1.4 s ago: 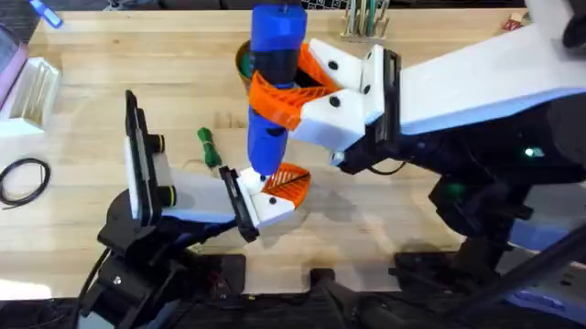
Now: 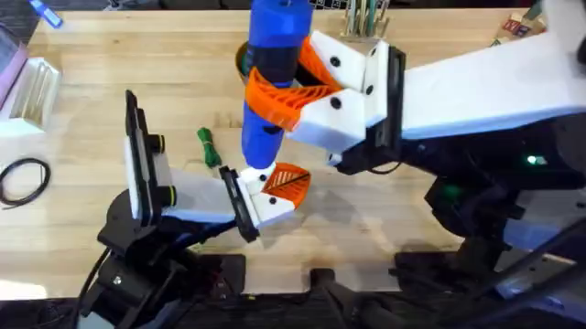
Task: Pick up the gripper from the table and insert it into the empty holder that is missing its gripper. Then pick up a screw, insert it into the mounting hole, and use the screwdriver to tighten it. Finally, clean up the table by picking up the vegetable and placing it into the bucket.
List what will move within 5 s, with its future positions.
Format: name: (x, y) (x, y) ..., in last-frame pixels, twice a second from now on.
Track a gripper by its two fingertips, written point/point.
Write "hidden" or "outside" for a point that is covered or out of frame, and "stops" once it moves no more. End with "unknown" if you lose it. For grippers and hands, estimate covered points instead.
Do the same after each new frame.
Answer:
blue and black electric screwdriver: (271, 75) (269, 80) (266, 85) (270, 84) (272, 84) (268, 90) (266, 94) (266, 94) (271, 94) (281, 73) (330, 55)
right gripper: (250, 77)/(273, 42) (248, 84)/(271, 49) (246, 90)/(268, 56) (249, 89)/(272, 54) (250, 90)/(274, 52) (247, 96)/(269, 58) (245, 98)/(266, 60) (246, 99)/(267, 61) (251, 100)/(273, 61) (260, 74)/(287, 36) (310, 48)/(335, 17)

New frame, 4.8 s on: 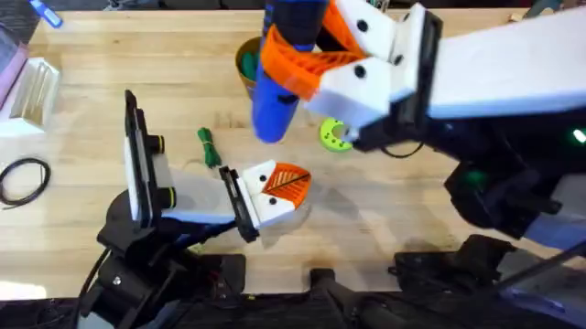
blue and black electric screwdriver: (287, 44) (373, 67) hidden hidden (399, 91) hidden hidden hidden hidden hidden hidden
green toy vegetable bundle: (209, 148) (209, 148) (209, 148) (209, 148) (209, 148) (209, 148) (209, 148) (209, 141) (209, 106) (227, 84) (249, 65)
left gripper: (309, 173)/(310, 175) (309, 173)/(310, 175) (309, 173)/(310, 175) (306, 166)/(313, 178) (286, 144)/(317, 190) (249, 148)/(284, 171) (212, 153)/(251, 153) (185, 149)/(222, 132) (198, 107)/(213, 101) (220, 79)/(231, 77) (245, 55)/(255, 54)
right gripper: (266, 38)/(299, 0) (359, 66)/(374, 45) (377, 107)/(382, 83) (368, 118)/(385, 64) (359, 99)/(390, 54) (357, 86)/(397, 49) (356, 74)/(403, 45) (355, 64)/(408, 41) (355, 64)/(408, 41) (362, 68)/(415, 46) (371, 73)/(424, 52)

